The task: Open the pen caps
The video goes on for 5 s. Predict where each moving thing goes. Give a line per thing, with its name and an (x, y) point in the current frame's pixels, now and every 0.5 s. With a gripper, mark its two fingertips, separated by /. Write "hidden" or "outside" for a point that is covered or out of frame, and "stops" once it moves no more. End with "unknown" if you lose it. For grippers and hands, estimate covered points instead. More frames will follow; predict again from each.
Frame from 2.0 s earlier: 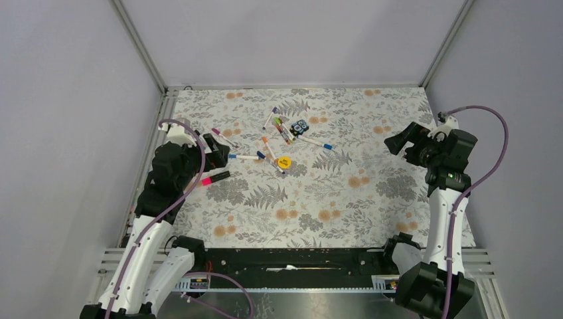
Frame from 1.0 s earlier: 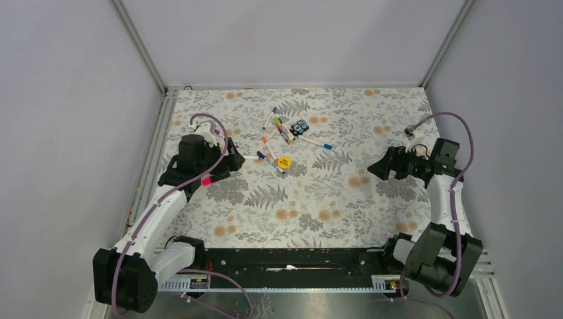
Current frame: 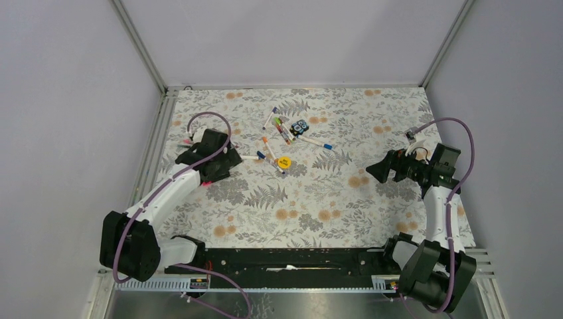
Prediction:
black highlighter with pink tip: (220, 176) (220, 176) (219, 176) (218, 175) (217, 174) (216, 174) (221, 173) (248, 173) (289, 168) (314, 169) (322, 170)
pink highlighter cap: (207, 182) (207, 182) (207, 182) (208, 184) (209, 184) (211, 185) (221, 186) (250, 185) (293, 181) (318, 180) (326, 181)
robot's left gripper: (215, 174)/(236, 161) (208, 156)/(231, 157) (210, 168)/(228, 178) (217, 169)/(226, 174) (215, 171)/(226, 172) (215, 171)/(223, 172) (216, 170)/(221, 169) (243, 167)/(247, 165) (288, 160)/(291, 157) (316, 161)/(319, 159) (319, 161)/(322, 159)
robot's right gripper: (367, 168)/(383, 162) (367, 168)/(383, 162) (367, 168)/(383, 162) (367, 168)/(383, 162) (368, 167)/(384, 162) (368, 167)/(384, 162) (368, 167)/(384, 162) (362, 171)/(375, 163) (335, 180)/(343, 167) (320, 180)/(329, 171) (322, 177)/(325, 175)

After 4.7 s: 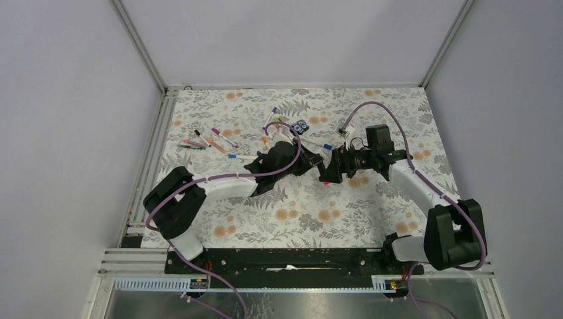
black highlighter with pink tip: (322, 170) (321, 171) (321, 172) (324, 175) (325, 176) (325, 176) (327, 176) (327, 173) (327, 169) (324, 161) (322, 154)
pink highlighter cap: (326, 181) (326, 182) (327, 184) (331, 189) (331, 191) (331, 191) (333, 192) (333, 188) (333, 183) (331, 175) (329, 167)
robot's left gripper: (318, 161)/(321, 158) (319, 161)/(323, 158) (308, 155)/(326, 150) (294, 150)/(307, 161) (318, 171)/(324, 181) (329, 174)/(332, 179) (332, 176)/(332, 177) (332, 172)/(332, 172) (332, 168)/(333, 169) (327, 157)/(327, 159) (324, 146)/(325, 148)
robot's right gripper: (319, 179)/(328, 172) (324, 175)/(325, 175) (323, 177)/(324, 176) (327, 185)/(327, 183) (328, 187)/(328, 186) (328, 186)/(328, 185) (329, 188)/(329, 187) (330, 190)/(328, 185) (330, 186)/(329, 186) (328, 178)/(327, 176) (326, 168)/(326, 167)

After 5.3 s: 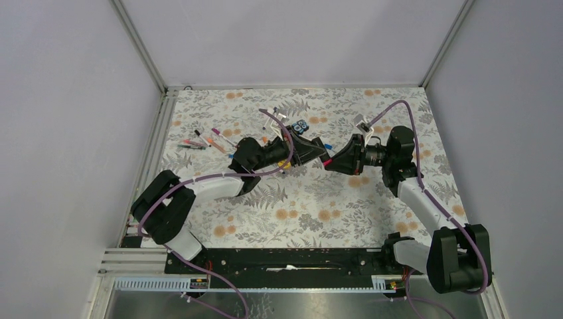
black highlighter with pink tip: (321, 151) (270, 85) (259, 114) (249, 173) (243, 187) (241, 190) stops
pink highlighter cap: (328, 164) (335, 178) (345, 168) hidden hidden hidden (357, 178) stops
robot's left gripper: (323, 144)/(324, 146) (263, 62)/(264, 63) (261, 106)/(262, 106) (248, 170)/(250, 169) (240, 186)/(243, 185) (237, 191)/(242, 189) (231, 186)/(244, 181) (226, 170)/(248, 165) (231, 170)/(252, 166) stops
robot's right gripper: (326, 166)/(326, 165) (328, 185)/(328, 184) (344, 170)/(345, 169) (355, 173)/(357, 173) (358, 174)/(360, 173) (359, 176)/(363, 176) (356, 175)/(371, 173) (349, 165)/(361, 154) (325, 149)/(335, 134) (313, 150)/(320, 138) (313, 146)/(314, 144)

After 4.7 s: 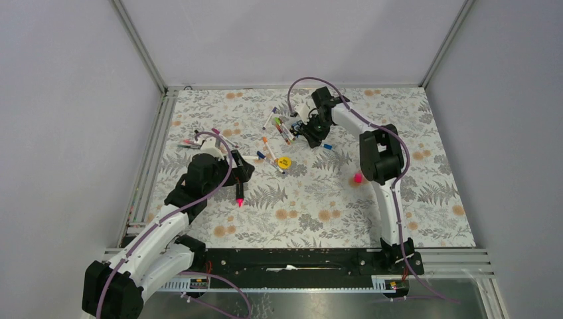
white marker with blue tip: (312, 141) (311, 143) (313, 154) (314, 165) (323, 160) (323, 155) (323, 153) (323, 153) (324, 157) (324, 165) (325, 167)
blue marker cap: (328, 146) (326, 150) (328, 162) (330, 175) (333, 177) (330, 175) hidden hidden hidden hidden (320, 190)
robot's left gripper: (232, 170)/(253, 167) (235, 169)/(255, 166) (248, 171)/(264, 168) (267, 177)/(279, 175) (298, 179)/(311, 179) (317, 181)/(330, 180) (325, 178)/(334, 178) (332, 175)/(334, 175) (331, 178)/(333, 178) (323, 190)/(324, 192) (323, 195)/(325, 196)
robot's right gripper: (312, 148)/(316, 141) (313, 148)/(315, 145) (315, 149)/(315, 149) (317, 167)/(317, 167) (324, 166)/(324, 166) (323, 157)/(323, 157) (323, 157)/(323, 157) (323, 156)/(323, 156) (323, 161)/(327, 156) (328, 169)/(330, 160) (320, 171)/(320, 170)

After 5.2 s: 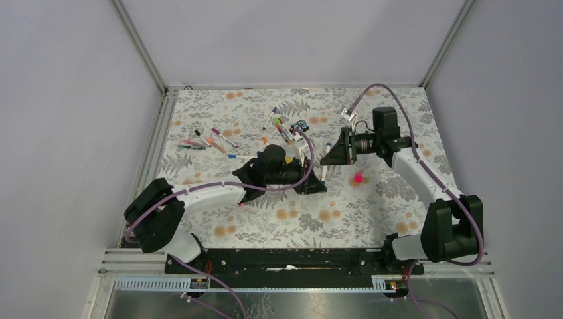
white marker with blue tip: (325, 163) (337, 129) (320, 147) (294, 176) (264, 186) (253, 188) hidden hidden hidden hidden hidden
blue marker cap: hidden (308, 218) (286, 194) (259, 168) (244, 169) (241, 171) (257, 176) (283, 183) hidden hidden hidden
robot's left gripper: (326, 189)/(327, 190) (309, 220)/(311, 221) (298, 192)/(300, 193) (262, 171)/(264, 172) (249, 172)/(252, 173) (246, 173)/(249, 173) (258, 176)/(260, 176) (287, 186)/(289, 186) (305, 192)/(307, 193) stops
robot's right gripper: (320, 161)/(321, 160) (336, 115)/(336, 114) (326, 150)/(327, 150) (287, 173)/(288, 173) (259, 180)/(261, 180) (253, 182)/(260, 183) (261, 178)/(271, 168) (336, 184)/(349, 172) (352, 176)/(365, 173) (355, 176)/(363, 175) (352, 178)/(357, 177)

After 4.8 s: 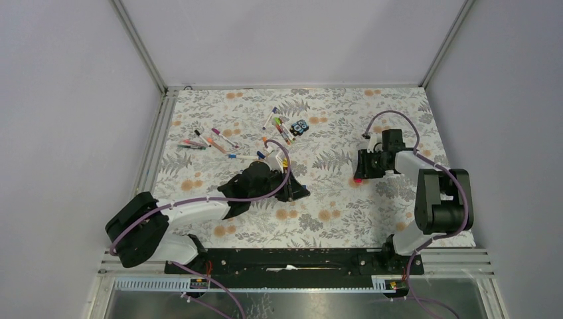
pink highlighter cap: (358, 180) (336, 179) (323, 179) hidden hidden hidden hidden (318, 178) stops
blue marker cap: hidden (301, 186) hidden hidden hidden hidden hidden (335, 181) stops
robot's left gripper: (307, 192)/(309, 192) (306, 190)/(308, 190) (306, 191)/(308, 192) (325, 188)/(327, 188) (336, 190)/(339, 189) (332, 184)/(338, 183) (326, 177)/(335, 177) (304, 155)/(316, 156) (254, 161)/(278, 159) (251, 159)/(274, 155) (251, 150)/(274, 146)
robot's right gripper: (355, 178)/(362, 177) (335, 177)/(339, 176) (315, 179)/(323, 178) (343, 163)/(353, 162) (354, 162)/(365, 161) (356, 161)/(367, 161) (357, 162)/(368, 161) (355, 169)/(367, 163) (353, 178)/(366, 167) stops

